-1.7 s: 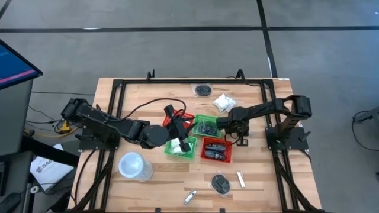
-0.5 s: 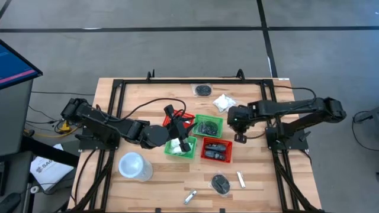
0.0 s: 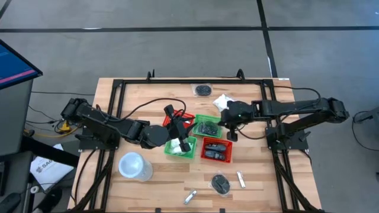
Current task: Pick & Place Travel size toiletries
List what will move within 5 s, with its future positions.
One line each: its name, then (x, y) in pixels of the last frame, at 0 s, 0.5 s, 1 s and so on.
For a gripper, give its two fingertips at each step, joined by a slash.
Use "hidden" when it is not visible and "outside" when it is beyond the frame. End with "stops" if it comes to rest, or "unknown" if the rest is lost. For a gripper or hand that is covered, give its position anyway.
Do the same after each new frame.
silver nail clipper: (217, 125) (211, 122) (208, 121) (210, 122) (210, 121) (210, 121) (210, 120) (210, 120) (206, 122) hidden hidden
robot's left gripper: (196, 118)/(197, 122) (199, 118)/(200, 122) (203, 118)/(204, 122) (206, 119)/(206, 126) (207, 114)/(209, 124) (212, 115)/(213, 124) (213, 119)/(213, 122) (213, 121)/(213, 123) (209, 119)/(209, 121) (200, 116)/(200, 118) (187, 112)/(188, 114)
robot's right gripper: (218, 125)/(218, 125) (208, 119)/(208, 119) (211, 118)/(211, 118) (211, 120)/(211, 120) (211, 119)/(211, 119) (211, 120)/(211, 120) (211, 120)/(211, 120) (211, 120)/(211, 119) (211, 122)/(211, 113) (213, 120)/(214, 111) (214, 118)/(215, 112)

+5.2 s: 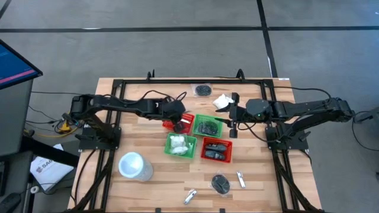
robot's left gripper: (181, 114)/(182, 116) (176, 117)/(177, 119) (177, 117)/(178, 119) (178, 116)/(180, 119) (179, 114)/(182, 120) (182, 114)/(185, 119) (184, 116)/(187, 121) stops
robot's right gripper: (214, 118)/(215, 112) (214, 118)/(215, 112) (214, 118)/(215, 112) (214, 118)/(215, 112) (214, 117)/(215, 111) (220, 99)/(223, 95) (223, 95)/(226, 93) (225, 99)/(228, 97) (225, 103)/(228, 101) stops

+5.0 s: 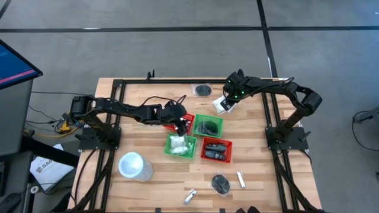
bag of white cotton balls: (221, 104) (223, 99) (217, 98) (209, 107) (205, 113) (209, 117) (212, 118) (213, 122) (213, 121) (210, 123) (196, 132)
robot's left gripper: (186, 115)/(189, 121) (186, 115)/(189, 121) (186, 115)/(189, 120) (189, 115)/(192, 120) (199, 117)/(201, 123) (204, 117)/(205, 123) (207, 113)/(207, 119) (207, 116)/(206, 122) (207, 118)/(206, 121) (206, 120)/(206, 120) (193, 126)/(193, 126)
robot's right gripper: (226, 103)/(226, 103) (224, 99)/(224, 99) (220, 99)/(220, 99) (213, 108)/(213, 108) (211, 112)/(211, 112) (215, 116)/(215, 116) (219, 120)/(219, 120) (220, 118)/(220, 118) (219, 116)/(219, 116) (219, 117)/(219, 117) (221, 118)/(221, 115)

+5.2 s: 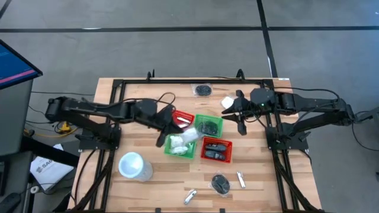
bag of white cotton balls: (191, 135) (184, 138) (180, 140) (180, 141) stops
robot's left gripper: (185, 132)/(185, 132) (178, 138)/(178, 138) (178, 138)/(178, 138) (176, 145)/(176, 145) (174, 146)/(174, 146) (178, 143)/(178, 147) (179, 130)/(180, 137) (183, 127)/(184, 135) stops
robot's right gripper: (221, 117)/(221, 114) (221, 117)/(221, 114) (218, 119)/(218, 116) (217, 120)/(217, 117) (217, 120)/(217, 117) (218, 120)/(218, 117) (217, 120)/(218, 117) (225, 102)/(227, 100) (232, 94)/(234, 92) (232, 95)/(234, 94) (234, 98)/(236, 97)

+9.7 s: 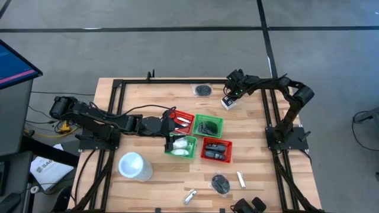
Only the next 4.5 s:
bag of white cotton pads: (229, 102) (228, 104) (230, 98) (221, 108) (213, 118) (204, 128) (196, 131) (189, 132) (187, 135) (186, 137)
robot's left gripper: (185, 128)/(186, 136) (185, 128)/(186, 136) (186, 128)/(186, 135) (188, 126)/(189, 134) (190, 123)/(191, 131) (191, 121)/(192, 130) (191, 123)/(192, 132) (191, 124)/(192, 131) (192, 131)/(192, 131) (190, 133)/(190, 133)
robot's right gripper: (230, 99)/(231, 99) (231, 97)/(231, 97) (229, 93)/(229, 93) (223, 101)/(223, 101) (214, 114)/(214, 114) (209, 125)/(209, 125) (200, 129)/(200, 129) (191, 131)/(191, 131) (193, 132)/(193, 131) (198, 131)/(198, 128)

